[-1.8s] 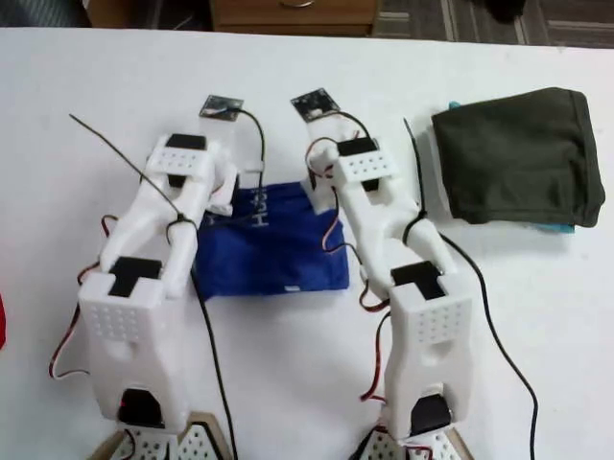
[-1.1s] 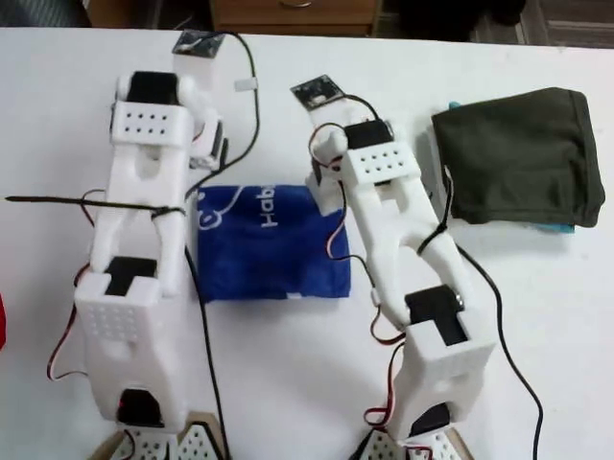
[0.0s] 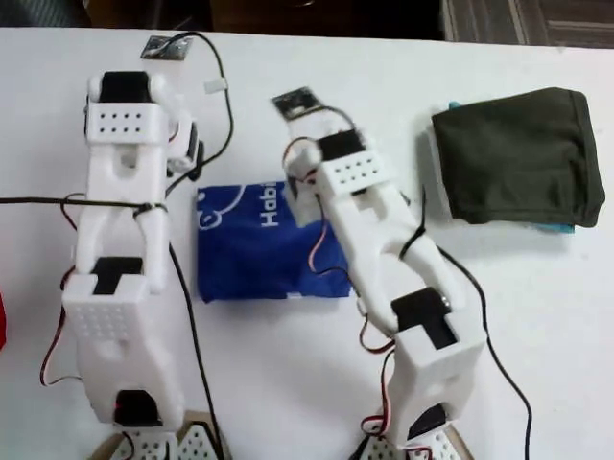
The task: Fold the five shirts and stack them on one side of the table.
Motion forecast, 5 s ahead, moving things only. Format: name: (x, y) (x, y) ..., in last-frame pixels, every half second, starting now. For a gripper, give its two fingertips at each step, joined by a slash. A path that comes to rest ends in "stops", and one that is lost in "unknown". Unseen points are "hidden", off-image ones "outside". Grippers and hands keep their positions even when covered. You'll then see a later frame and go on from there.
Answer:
blue shirt with white lettering: (273, 242) (272, 241) (270, 240) (271, 229) (325, 198) (460, 137) (501, 144) (515, 144) (517, 144) (518, 147) (518, 149)
left gripper: (173, 175)/(196, 177) (150, 177)/(173, 179) (127, 179)/(150, 180) (121, 179)/(144, 180) (118, 179)/(141, 180) (118, 179)/(141, 180) (118, 179)/(141, 180) (118, 179)/(141, 180) (117, 180)/(139, 181) (114, 180)/(137, 181) (109, 183)/(131, 184)
right gripper: (304, 222)/(328, 214) (290, 222)/(310, 214) (275, 221)/(292, 214) (284, 209)/(295, 204) (341, 185)/(350, 183) (471, 143)/(481, 144) (525, 148)/(534, 151) (541, 146)/(550, 149) (543, 145)/(556, 150) (542, 148)/(563, 154) (538, 161)/(566, 168)

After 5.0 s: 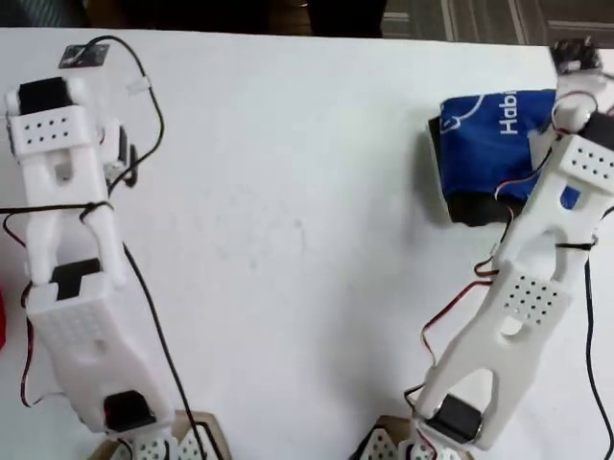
blue shirt with white lettering: (518, 149) (530, 154) stops
red shirt: (2, 322) hidden hidden (2, 322) (6, 311) (16, 284) (27, 256) (110, 235) (171, 245) (175, 239) (175, 239)
left gripper: (109, 183)/(131, 184) (57, 204)/(79, 201) outside outside outside outside (31, 199)/(38, 199) (156, 195)/(164, 195) (199, 201)/(226, 207) (117, 238)/(143, 237) (133, 254)/(157, 253)
right gripper: (538, 161)/(566, 168) (562, 166)/(586, 175) (515, 139)/(543, 146) (451, 160)/(484, 156) (384, 247)/(414, 228) (380, 290)/(407, 273) (376, 334)/(400, 318) (386, 348)/(409, 337) stops

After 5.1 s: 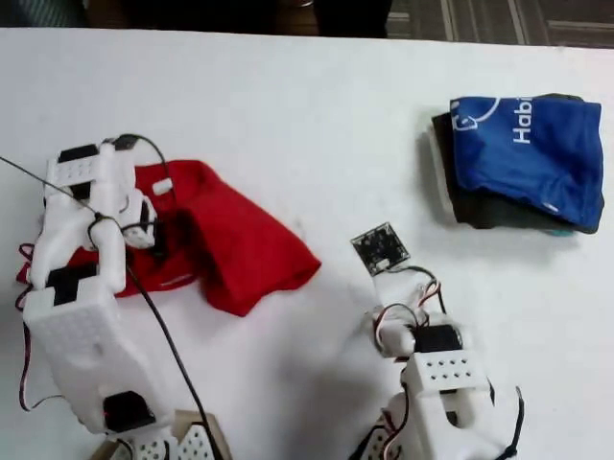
red shirt: (175, 239) (175, 239) (165, 239) (160, 249) (155, 260) (142, 269) (133, 274) (140, 274) (147, 274) (149, 275) (132, 284)
left gripper: (136, 258)/(160, 256) (121, 227)/(129, 227) (83, 213)/(91, 213) (49, 229)/(56, 228) (15, 245)/(22, 243) outside outside outside (27, 325)/(39, 315) (37, 329)/(50, 321) outside
right gripper: (386, 348)/(409, 337) (386, 348)/(409, 337) (386, 346)/(409, 335) (341, 311)/(363, 296) (297, 276)/(318, 257) (256, 263)/(274, 243) (234, 264)/(250, 245) (238, 262)/(251, 248) (242, 260)/(252, 250) (242, 258)/(251, 250) (215, 246)/(230, 235)

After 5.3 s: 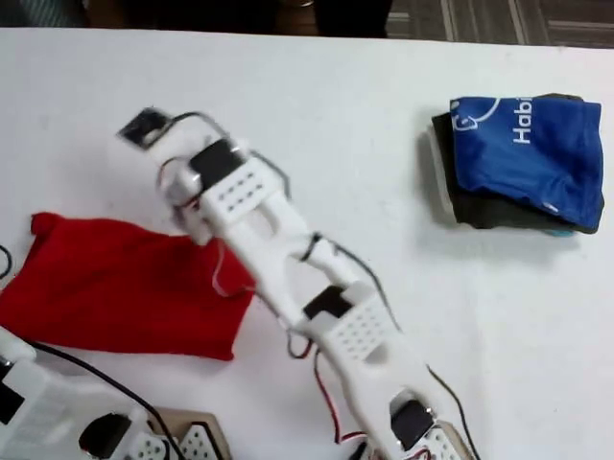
red shirt: (123, 290) (119, 296) (155, 251) (210, 204) (226, 239) (242, 275) (240, 277) (239, 280) (240, 276) (249, 247) (234, 179)
left gripper: outside outside outside (40, 212)/(48, 210) (51, 241)/(59, 238) (62, 269)/(70, 266) (63, 282)/(71, 279) (64, 295)/(72, 291) (65, 293)/(73, 289) (64, 235)/(71, 232) (30, 127)/(39, 125)
right gripper: (199, 240)/(217, 225) (184, 275)/(196, 264) (216, 243)/(224, 236) (273, 203)/(284, 195) (291, 266)/(307, 253) (309, 330)/(330, 310) (280, 291)/(300, 274) (251, 252)/(269, 237) (238, 212)/(253, 200) (283, 168)/(293, 163) (339, 99)/(350, 95)

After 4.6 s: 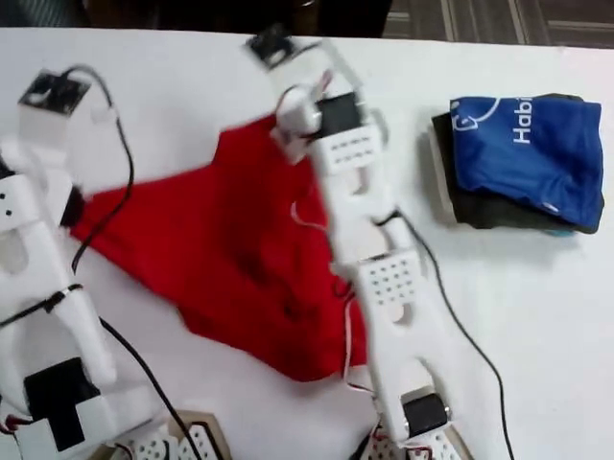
red shirt: (251, 241) (230, 163) (259, 220) (241, 259) (238, 266) (238, 266) (228, 268) (231, 268) (241, 252) (263, 215) (265, 217)
left gripper: (63, 223)/(71, 220) (22, 103)/(31, 102) (78, 199)/(86, 197) (104, 266)/(113, 266) (109, 280)/(118, 280) (104, 279)/(112, 279) (88, 284)/(97, 283) (88, 283)/(97, 282) (91, 278)/(100, 277) (100, 260)/(109, 260) (109, 261)/(118, 261)
right gripper: (293, 159)/(301, 155) (351, 84)/(363, 80) (347, 197)/(358, 193) (338, 309)/(348, 303) (350, 323)/(373, 305) (353, 268)/(378, 257) (297, 261)/(319, 249) (294, 260)/(306, 253) (322, 224)/(330, 221) (367, 157)/(378, 155) (358, 183)/(376, 178)

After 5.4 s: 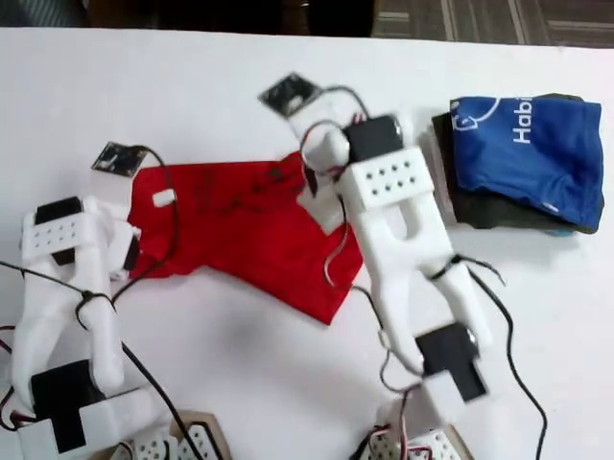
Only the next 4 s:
red shirt: (267, 217) (267, 217) (264, 217) (264, 215) (265, 215) (265, 215) (263, 215) (265, 209) (270, 200)
left gripper: (120, 270)/(129, 270) (120, 270)/(129, 270) (119, 267)/(128, 267) (119, 267)/(128, 267) (119, 267)/(128, 267) (119, 267)/(128, 267) (119, 267)/(128, 267) (120, 256)/(129, 256) (122, 237)/(131, 237)
right gripper: (325, 228)/(349, 217) (324, 309)/(343, 296) (313, 323)/(322, 315) (336, 299)/(345, 293) (348, 285)/(361, 279) (341, 282)/(361, 272) (324, 297)/(341, 287) (335, 287)/(350, 278) (367, 260)/(378, 253)

